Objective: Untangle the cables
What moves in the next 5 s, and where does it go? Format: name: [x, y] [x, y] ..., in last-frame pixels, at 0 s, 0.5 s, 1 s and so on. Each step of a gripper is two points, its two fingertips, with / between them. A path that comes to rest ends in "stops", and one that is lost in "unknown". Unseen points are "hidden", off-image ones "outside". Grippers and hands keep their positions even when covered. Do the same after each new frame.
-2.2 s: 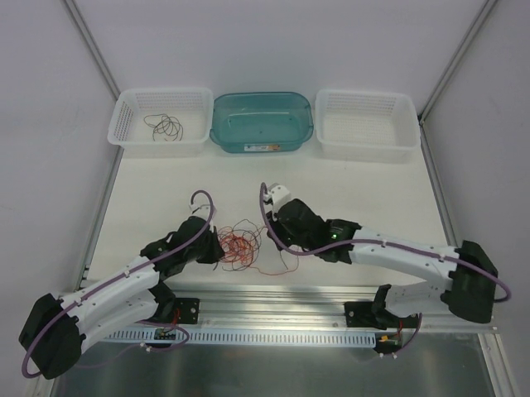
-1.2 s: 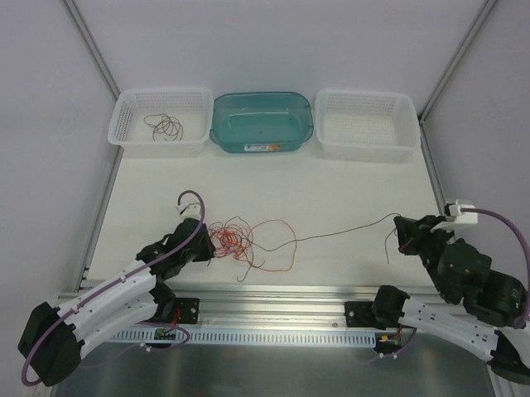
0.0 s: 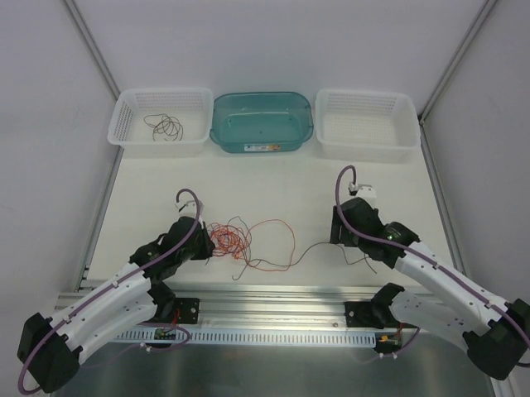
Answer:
black cable: [298, 255] [298, 255] [298, 255] [304, 251] [321, 241] [337, 244] [345, 252] [347, 253] [349, 254] [348, 253] [328, 245]
robot's left gripper: [213, 245]/[213, 245] [214, 245]/[215, 245] [215, 245]/[215, 245] [215, 245]/[215, 245] [213, 245]/[214, 245] [213, 246]/[216, 246] [213, 241]/[232, 243] [213, 234]/[236, 239] [213, 237]/[237, 242] [213, 239]/[236, 245] [218, 240]/[241, 246]
robot's right gripper: [334, 232]/[355, 233] [264, 234]/[281, 228] [237, 243]/[247, 240] [243, 242]/[243, 242] [289, 210]/[289, 210] [346, 224]/[346, 224] [368, 249]/[373, 251] [363, 250]/[379, 257] [367, 249]/[390, 264] [371, 262]/[373, 264] [342, 242]/[342, 242]

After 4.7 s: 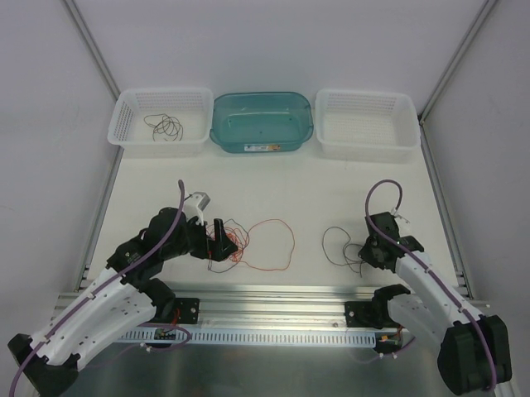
black cable: [346, 251] [312, 238] [285, 241] [276, 247] [272, 254] [271, 263] [270, 266] [266, 245] [255, 202] [222, 141] [173, 91]
robot's left gripper: [214, 240]/[237, 246] [225, 241]/[247, 248] [248, 232]/[269, 241] [264, 232]/[280, 243] [264, 233]/[273, 241] [264, 234]/[271, 241] [269, 237]/[269, 237] [264, 230]/[265, 230] [252, 190]/[252, 190] [197, 111]/[198, 111] [151, 69]/[151, 68]
robot's right gripper: [365, 257]/[365, 257] [320, 231]/[320, 231] [284, 230]/[284, 230] [275, 237]/[275, 237] [270, 246]/[270, 246] [269, 251]/[269, 251] [268, 252]/[268, 252] [275, 258]/[292, 238] [313, 242]/[337, 226] [315, 247]/[343, 237] [312, 250]/[338, 238]

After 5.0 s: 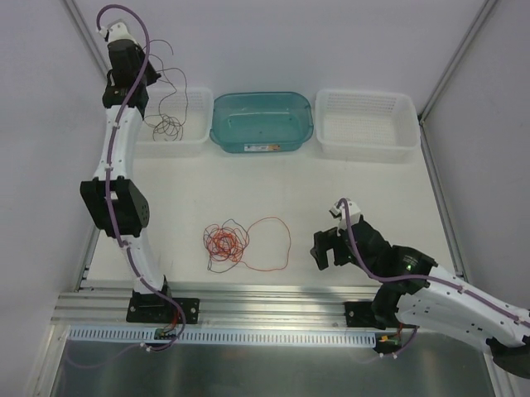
black cable: [169, 87] [171, 100] [173, 114] [174, 122] stops
orange cable: [267, 245] [267, 245] [267, 245] [267, 245] [265, 246] [268, 246] [268, 246] [276, 248] [330, 238] [353, 236] [341, 235]
robot's left gripper: [150, 68]/[151, 68] [143, 108]/[166, 96] [174, 140]/[200, 132] [211, 239]/[236, 239] [205, 250]/[227, 248] [223, 249]/[223, 249] [224, 248]/[224, 248] [222, 249]/[222, 248] [218, 246]/[218, 246] [216, 244]/[217, 244] [213, 238]/[235, 239]
robot's right gripper: [312, 251]/[338, 238] [308, 256]/[333, 243] [309, 253]/[334, 242] [302, 255]/[327, 245] [285, 263]/[309, 253] [248, 275]/[265, 262] [242, 277]/[249, 271] [267, 268]/[267, 268] [353, 223]/[353, 223] [346, 218]/[346, 218] [327, 204]/[327, 204]

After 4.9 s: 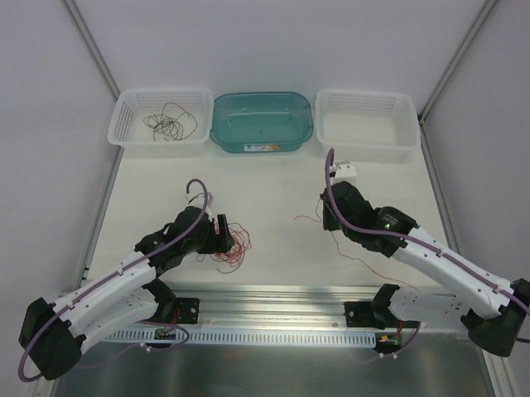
orange cable: [341, 241] [342, 187] [354, 124] [346, 155] [341, 156] [341, 156] [341, 156] [341, 156] [342, 159] [353, 127] [360, 130]
robot's left gripper: [214, 241]/[233, 241] [201, 214]/[230, 220] [181, 212]/[212, 218] [177, 214]/[207, 218] [178, 214]/[209, 219] stops
robot's right gripper: [326, 211]/[326, 211] [359, 141]/[359, 141] [372, 71]/[372, 71] [365, 101]/[370, 101] [362, 119]/[383, 122] [325, 173]/[343, 174] [319, 178]/[333, 179] [319, 180]/[325, 180] [325, 173]/[325, 173] [347, 102]/[347, 102] [351, 105]/[357, 105]

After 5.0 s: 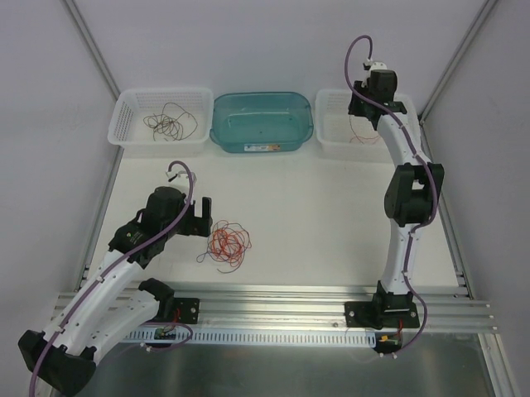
tangle of orange and black cables: [228, 246] [228, 246] [228, 246] [228, 246] [234, 248] [241, 247] stops
long orange cable: [228, 246] [228, 246] [228, 246] [228, 246] [236, 248] [243, 248] [245, 250] [248, 251] [266, 243] [285, 235] [311, 240]
short black cable: [228, 246] [228, 246] [228, 246] [228, 246] [233, 248] [239, 246] [241, 246] [241, 247] [240, 248] stops
robot's left gripper: [182, 215]/[211, 220] [181, 215]/[211, 220] [192, 221]/[220, 227] [205, 237]/[232, 238] [225, 248]/[228, 248] [235, 248]/[236, 248] [236, 250]/[237, 250] [238, 253]/[239, 253] [235, 248]/[235, 248] [228, 246]/[228, 246] [216, 249]/[223, 248]
robot's right gripper: [350, 107]/[357, 108] [341, 120]/[360, 121] [296, 184]/[323, 179] [290, 236]/[318, 227] [282, 250]/[310, 240] [266, 253]/[289, 243] [260, 258]/[276, 251] [260, 260]/[271, 252] [275, 247]/[275, 247] [364, 224]/[364, 224] [390, 231]/[390, 231]

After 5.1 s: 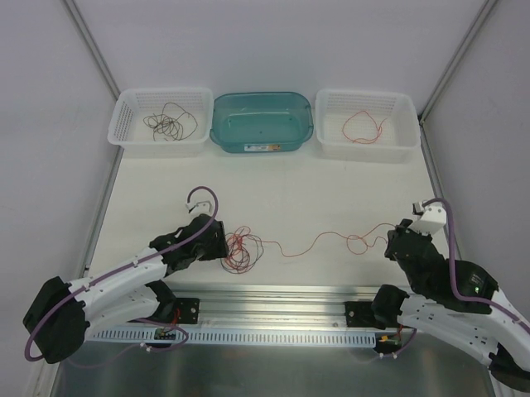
tangle of orange and black cables: [241, 251] [239, 253] [239, 253] [239, 253] [249, 249] [264, 243] [262, 245] [263, 246] [275, 240] [283, 235] [261, 235]
long orange cable: [319, 243] [311, 239] [313, 237] [313, 238] [302, 234] [284, 230] [275, 229] [269, 231] [253, 226] [239, 222] [229, 223]
short black cable: [243, 252] [241, 253] [241, 253] [241, 253] [249, 249] [261, 243] [260, 245] [266, 245] [309, 237] [351, 233] [383, 246]
robot's left gripper: [211, 249]/[227, 248] [227, 236]/[252, 242] [258, 237]/[270, 263] [271, 230]/[276, 253] [279, 230]/[279, 230] [263, 205]/[263, 206] [267, 212]/[268, 212] [261, 207]/[261, 207] [216, 189]/[217, 189] [171, 192]/[171, 191] [192, 196]/[192, 196]
robot's right gripper: [391, 231]/[391, 231] [367, 222]/[367, 222] [360, 219]/[360, 219] [360, 220]/[360, 220] [353, 224]/[354, 224] [321, 230]/[338, 227] [288, 240]/[302, 236] [279, 240]/[279, 240] [352, 228]/[352, 228] [382, 227]/[382, 227] [336, 233]/[349, 232]

